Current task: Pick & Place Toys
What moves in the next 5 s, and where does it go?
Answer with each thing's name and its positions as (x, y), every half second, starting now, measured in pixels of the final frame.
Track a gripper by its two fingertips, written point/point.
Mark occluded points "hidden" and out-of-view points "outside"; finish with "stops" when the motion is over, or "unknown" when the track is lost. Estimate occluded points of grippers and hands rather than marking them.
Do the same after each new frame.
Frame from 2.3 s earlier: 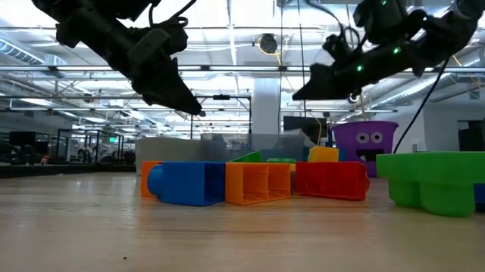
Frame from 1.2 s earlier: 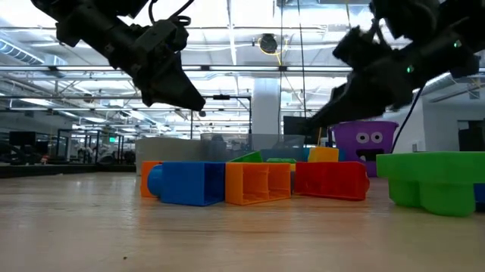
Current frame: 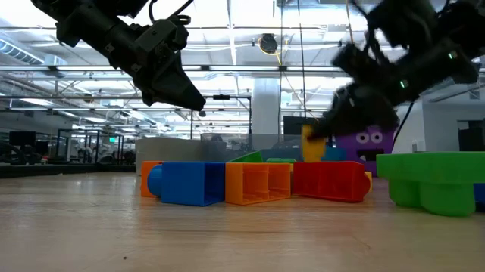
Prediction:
small yellow block: (314, 144) (286, 105) (284, 123) hidden hidden hidden hidden hidden hidden hidden hidden
flat blue brick: (480, 195) (480, 195) (480, 195) (480, 195) (480, 195) (480, 195) (480, 195) (472, 183) (419, 117) (319, 59) (271, 110)
robot's right gripper: (310, 124)/(311, 121) (288, 103)/(291, 104) (286, 108)/(291, 110) (277, 65)/(280, 72) (362, 24)/(341, 47) outside/(444, 102) outside/(457, 156) outside/(472, 192) (419, 101)/(410, 106) (305, 64)/(306, 69) (280, 114)/(283, 115)

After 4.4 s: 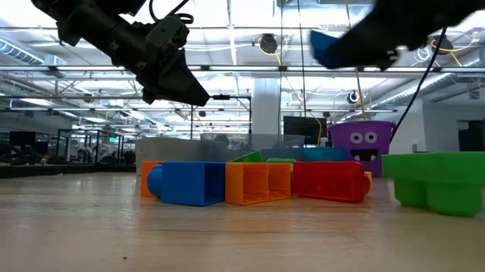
flat blue brick: (329, 49) (281, 100) hidden hidden hidden hidden hidden hidden hidden hidden hidden
small teal block: hidden hidden hidden hidden hidden hidden hidden (212, 166) (226, 93) (236, 93) (229, 138)
flat orange brick: (155, 179) (155, 179) (155, 179) (155, 179) (155, 179) (117, 180) (109, 181) stops
green studded block: (281, 171) (281, 171) (281, 171) (281, 171) (281, 171) (283, 171) (285, 171) (290, 171) stops
lime green brick: (244, 166) (244, 166) (244, 166) (244, 166) (244, 166) (245, 166) (248, 166) (256, 168) hidden hidden hidden
robot's left gripper: (206, 103)/(209, 98) (206, 103)/(209, 99) (206, 103)/(209, 99) (203, 104)/(205, 95) (192, 146)/(197, 136) (193, 186)/(201, 188) (201, 180)/(207, 181) (208, 174)/(210, 174) (234, 68)/(235, 65) (238, 95)/(240, 94) (234, 120)/(243, 115)
robot's right gripper: (323, 58)/(322, 64) (280, 105)/(283, 107) (274, 118)/(280, 121) (272, 74)/(277, 87) (286, 19)/(283, 39) (287, 14)/(283, 37) stops

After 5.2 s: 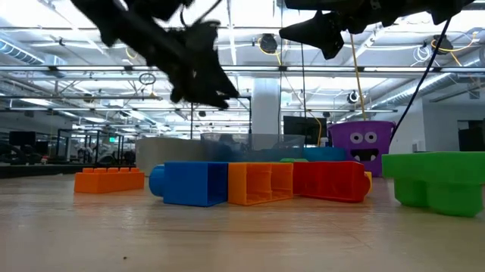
small teal block: (224, 152) (224, 152) (224, 152) (224, 152) (224, 152) (224, 152) (224, 152) (229, 153) (233, 154) stops
flat orange brick: (109, 181) (109, 181) (109, 181) (116, 179) (168, 116) (211, 90) (225, 116) hidden hidden hidden hidden
robot's left gripper: (228, 107)/(238, 97) (133, 113)/(139, 92) (97, 171)/(110, 165) (101, 195)/(109, 193) (157, 134)/(162, 127) (220, 86)/(227, 79) (219, 124)/(227, 122) (216, 126)/(230, 121) (229, 86)/(232, 71) (213, 99)/(214, 87) (213, 106)/(215, 95)
robot's right gripper: (288, 14)/(284, 37) (289, 16)/(285, 38) (288, 12)/(284, 36) (288, 14)/(284, 37) (288, 14)/(284, 37) (288, 14)/(284, 37) (290, 18)/(285, 40) (290, 18)/(285, 40) (323, 65)/(312, 79) (343, 148)/(335, 148) (338, 112)/(325, 130)

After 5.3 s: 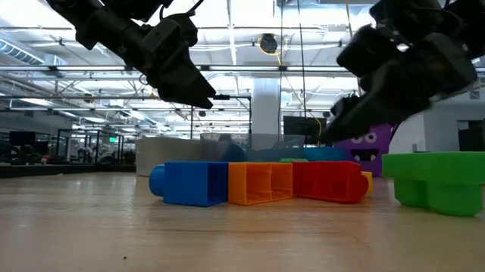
dark green block: hidden hidden hidden hidden hidden hidden hidden (322, 165) (321, 165) (311, 153) (299, 148)
red block: (329, 182) (329, 182) (328, 182) (325, 183) (319, 184) stops
flat yellow brick: (352, 184) (352, 184) (354, 184) (361, 186) (371, 188) stops
robot's right gripper: (345, 124)/(328, 136) (349, 152)/(336, 152) (327, 150)/(327, 144) (360, 160)/(351, 165) (346, 165)/(344, 164) (330, 158)/(339, 165) (330, 151)/(326, 154) (332, 171)/(325, 169) (320, 161)/(318, 160) (318, 155)/(318, 155) (282, 65)/(282, 68)

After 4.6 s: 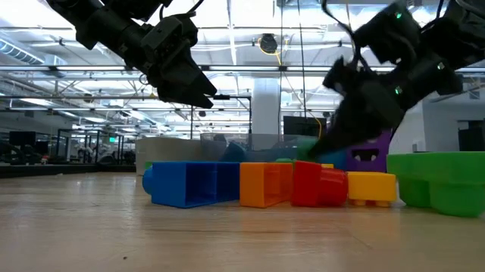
dark green block: (308, 150) (297, 148) (285, 147) (278, 147) hidden hidden hidden hidden hidden hidden hidden
green studded block: (291, 171) (292, 170) (293, 170) (296, 171) (304, 171) (305, 171) (311, 170) (312, 170) (304, 145) (289, 145) (273, 153)
robot's right gripper: (313, 143)/(313, 143) (281, 76)/(282, 78) (285, 109)/(288, 113) (281, 85)/(285, 96) (294, 114)/(293, 119) (315, 154)/(312, 152) (318, 133)/(306, 140) (333, 176)/(319, 174) (319, 162)/(314, 161) (269, 59)/(271, 63) (273, 112)/(282, 116)

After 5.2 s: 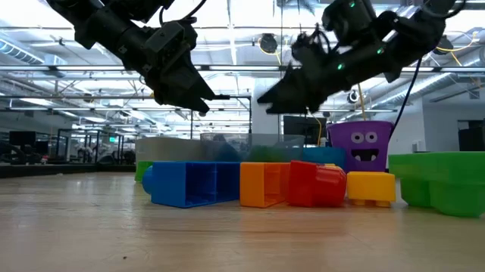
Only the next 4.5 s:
large green block: (442, 183) (442, 183) (441, 183) (431, 183) (397, 186) (363, 188) (332, 158) (303, 106) (280, 101) (260, 107)
large orange block: (266, 184) (266, 184) (266, 184) (265, 184) (261, 184) (256, 184) stops
red block: (317, 184) (317, 184) (317, 184) (315, 184) (308, 184) (300, 183) stops
robot's left gripper: (210, 109)/(214, 98) (209, 110)/(214, 98) (208, 111)/(214, 98) (208, 111)/(214, 98) (208, 111)/(214, 98) (208, 111)/(214, 98) (209, 111)/(215, 97) (208, 110)/(215, 97) (209, 109)/(216, 97) (216, 99)/(222, 88)
robot's right gripper: (266, 95)/(272, 105) outside/(317, 19) outside/(413, 88) (443, 164)/(380, 141) (347, 118)/(310, 111) (327, 20)/(298, 58) (390, 201)/(345, 191) (329, 139)/(311, 140) (261, 100)/(260, 106) (259, 110)/(261, 111)

